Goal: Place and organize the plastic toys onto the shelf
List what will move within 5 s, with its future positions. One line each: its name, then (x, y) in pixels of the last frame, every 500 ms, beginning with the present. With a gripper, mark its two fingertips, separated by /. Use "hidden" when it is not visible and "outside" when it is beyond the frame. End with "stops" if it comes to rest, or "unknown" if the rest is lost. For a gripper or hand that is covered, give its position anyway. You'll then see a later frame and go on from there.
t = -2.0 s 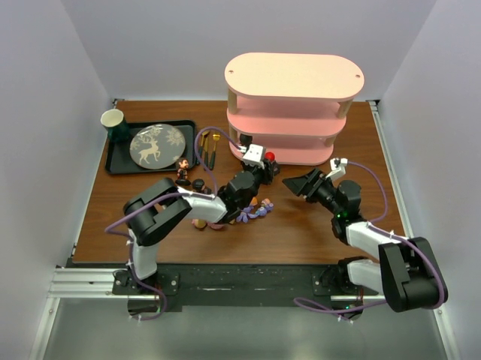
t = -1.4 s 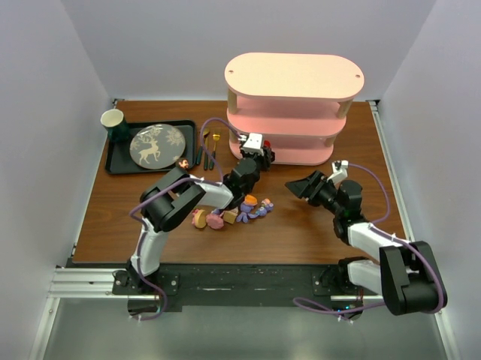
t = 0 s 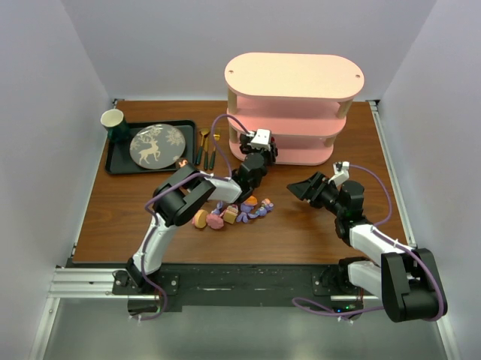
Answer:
robot's left gripper: (265, 141)/(274, 143) (263, 141)/(276, 143) (257, 148)/(276, 151) (247, 151)/(269, 154) (200, 154)/(224, 152) (141, 163)/(170, 158) (133, 169)/(162, 163) (133, 168)/(162, 163) (136, 168)/(164, 163) stops
robot's right gripper: (288, 185)/(299, 191) (288, 186)/(299, 192) (288, 186)/(299, 192) (290, 185)/(304, 188) (264, 198)/(278, 190) (219, 202)/(228, 185) (203, 198)/(210, 181) (197, 193)/(205, 178) (196, 190)/(201, 177) (195, 192)/(201, 179) (196, 191)/(199, 183)

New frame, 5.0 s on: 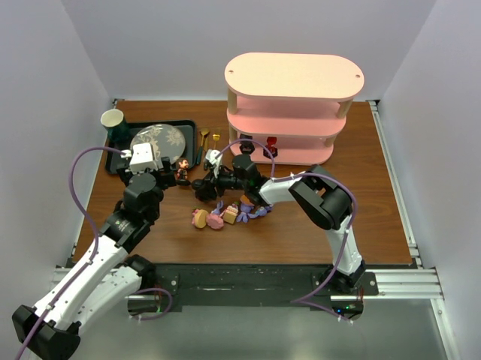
black-haired figurine: (201, 190) (211, 181) (245, 167) (282, 157) (290, 153) (292, 150) stops
robot's left gripper: (138, 168)/(166, 164) (138, 168)/(165, 163) (136, 168)/(164, 163) (137, 167)/(165, 163) (137, 167)/(165, 163) (137, 167)/(164, 163) (137, 167)/(164, 163) (137, 167)/(164, 163) (139, 167)/(166, 163) (151, 173)/(176, 170) (164, 172)/(183, 166)
robot's right gripper: (196, 191)/(199, 183) (203, 187)/(207, 180) (233, 163)/(240, 157) (275, 154)/(284, 152) (284, 150)/(293, 149) (286, 146)/(295, 145) (286, 143)/(295, 142) (282, 144)/(299, 143) (284, 147)/(304, 147) (289, 161)/(309, 161) (289, 178)/(310, 176)

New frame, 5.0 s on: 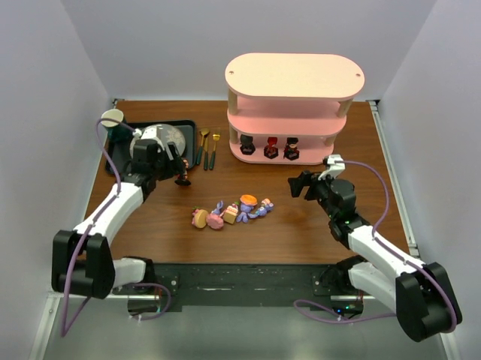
brown-haired figurine: (183, 172) (183, 172) (183, 172) (185, 171) (195, 163) (226, 171) (241, 173) (247, 174) (248, 175) (251, 175) (286, 167)
robot's left gripper: (165, 170)/(184, 164) (168, 170)/(184, 165) (176, 176)/(186, 172) (181, 174)/(186, 172) (193, 166)/(198, 165) (225, 173)/(228, 175) (239, 175)/(242, 177) (243, 177)/(246, 179) (244, 179)/(247, 181) (238, 173)/(253, 185) (219, 172)/(241, 179)
robot's right gripper: (289, 178)/(309, 177) (289, 183)/(309, 181) (288, 185)/(308, 183) (285, 188)/(304, 185) (278, 184)/(296, 180) (259, 177)/(274, 173) (247, 177)/(260, 173) (244, 171)/(255, 167) (245, 170)/(252, 167) (249, 169)/(255, 166) (284, 161)/(293, 159)

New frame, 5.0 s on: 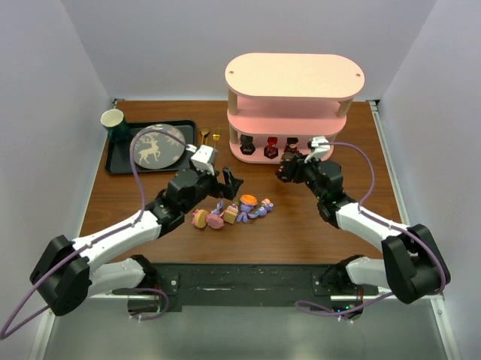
brown-haired figurine: (286, 166) (299, 159) (312, 151) stops
robot's left gripper: (219, 172)/(241, 179) (182, 163)/(207, 164) (169, 159)/(196, 160) (168, 161)/(195, 163) (168, 161)/(195, 162) (167, 161)/(194, 162) (168, 162)/(195, 164) (173, 181)/(198, 180) (178, 206)/(201, 203) (185, 222)/(203, 218) (196, 222)/(205, 220)
robot's right gripper: (284, 161)/(293, 159) (307, 152)/(317, 152) (310, 144)/(319, 143) (310, 144)/(319, 143) (310, 142)/(320, 141) (307, 142)/(323, 141) (309, 141)/(328, 140) (313, 154)/(335, 156) (292, 188)/(312, 190) (276, 205)/(295, 204) (274, 206)/(293, 204)

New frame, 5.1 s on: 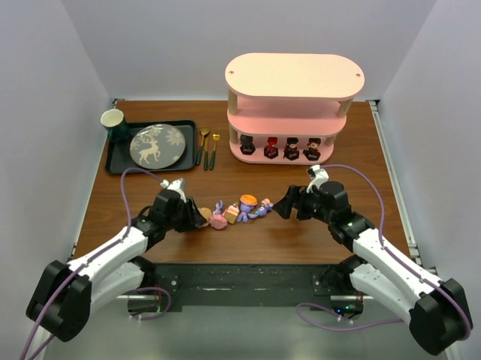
pink strawberry tart toy: (203, 217) (223, 206) hidden (256, 208) (258, 207) (270, 192) (294, 161) (308, 138) (320, 125) (320, 119) (320, 118)
robot's left gripper: (197, 222)/(205, 220) (213, 209)/(222, 213) (236, 207)/(242, 217) (247, 204)/(252, 215) (248, 203)/(253, 214) (235, 192)/(254, 216) (179, 156)/(207, 163) (165, 165)/(192, 166) stops
robot's right gripper: (273, 206)/(292, 205) (265, 204)/(282, 200) (260, 198)/(276, 196) (253, 201)/(267, 200) (255, 202)/(261, 202) (267, 190)/(275, 188) (292, 159)/(304, 156) (318, 129)/(331, 130) (318, 120)/(330, 121) (316, 115)/(328, 116) (318, 114)/(330, 115)

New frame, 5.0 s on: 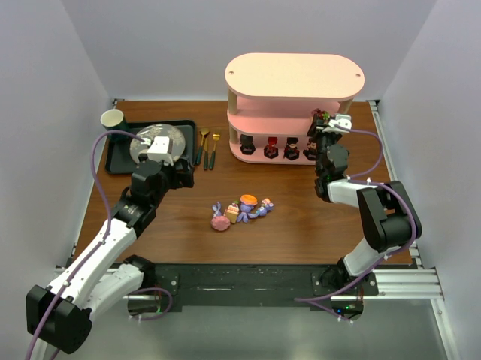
robot's left gripper: (166, 166)/(193, 168) (167, 166)/(193, 168) (167, 167)/(194, 169) (170, 167)/(196, 170) (171, 167)/(197, 171) (172, 167)/(198, 171) (172, 167)/(198, 171) (173, 167)/(198, 172) (174, 169)/(200, 173) (192, 199)/(213, 200) (213, 205)/(235, 208)
robot's right gripper: (318, 114)/(330, 115) (313, 114)/(333, 117) (319, 117)/(346, 122) (321, 132)/(349, 136) (319, 128)/(344, 130) (311, 125)/(333, 124) (307, 123)/(329, 119) (304, 124)/(325, 119) (311, 124)/(333, 121) (293, 170)/(313, 169) (287, 192)/(305, 192)

